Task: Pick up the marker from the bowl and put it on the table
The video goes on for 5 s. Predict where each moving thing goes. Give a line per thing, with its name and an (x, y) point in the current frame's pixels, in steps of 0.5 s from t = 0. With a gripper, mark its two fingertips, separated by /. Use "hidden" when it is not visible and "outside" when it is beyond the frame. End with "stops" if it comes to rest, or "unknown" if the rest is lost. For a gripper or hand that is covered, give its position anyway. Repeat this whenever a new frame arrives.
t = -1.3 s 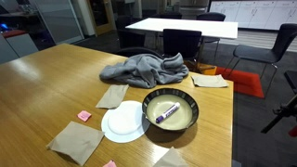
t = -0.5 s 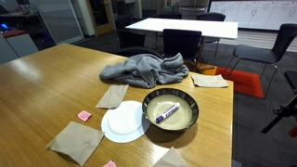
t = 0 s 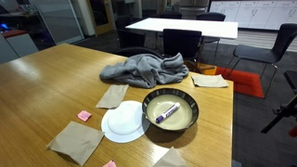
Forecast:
gripper: outside (202, 15)/(224, 21) (193, 50)/(207, 64) (192, 50)/(205, 64) (182, 54)/(196, 71) (179, 69)/(200, 85) (173, 81)/(195, 95) (166, 92)/(187, 105) (165, 99)/(185, 111) (164, 105)/(182, 116) (163, 108)/(176, 117)

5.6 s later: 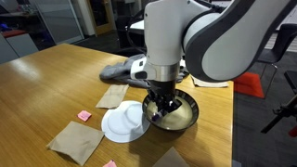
purple and white marker: (164, 110) (171, 87) (177, 64) (189, 55) (203, 56) (214, 59) (208, 69) (201, 77) (194, 82) (191, 84) (189, 86)
gripper: (161, 111)/(164, 114) (154, 90)/(157, 93) (166, 58)/(168, 62) (190, 53)/(190, 56) (203, 55)/(202, 58) (212, 57)/(211, 60) (206, 68)/(205, 71) (199, 76)/(198, 79) (191, 80)/(190, 83) (188, 84)/(187, 86) (186, 82)/(184, 88)

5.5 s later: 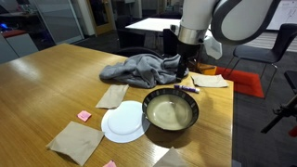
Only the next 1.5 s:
gripper: (182, 68)/(179, 81) (182, 47)/(179, 60) (186, 23)/(184, 36) (188, 19)/(187, 31)

